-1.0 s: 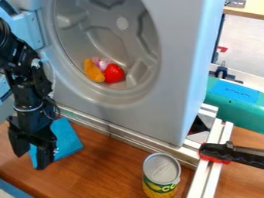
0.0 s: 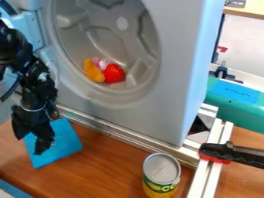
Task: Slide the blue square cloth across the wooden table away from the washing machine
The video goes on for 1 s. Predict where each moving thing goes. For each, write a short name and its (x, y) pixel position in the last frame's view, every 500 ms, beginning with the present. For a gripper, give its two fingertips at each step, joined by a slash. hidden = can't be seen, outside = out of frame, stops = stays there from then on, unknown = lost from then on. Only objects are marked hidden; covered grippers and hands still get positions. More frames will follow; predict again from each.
blue square cloth: (52, 143) (52, 143) (57, 152)
black robot gripper: (20, 138)/(38, 154) (27, 138)/(45, 152) (38, 150)/(57, 161)

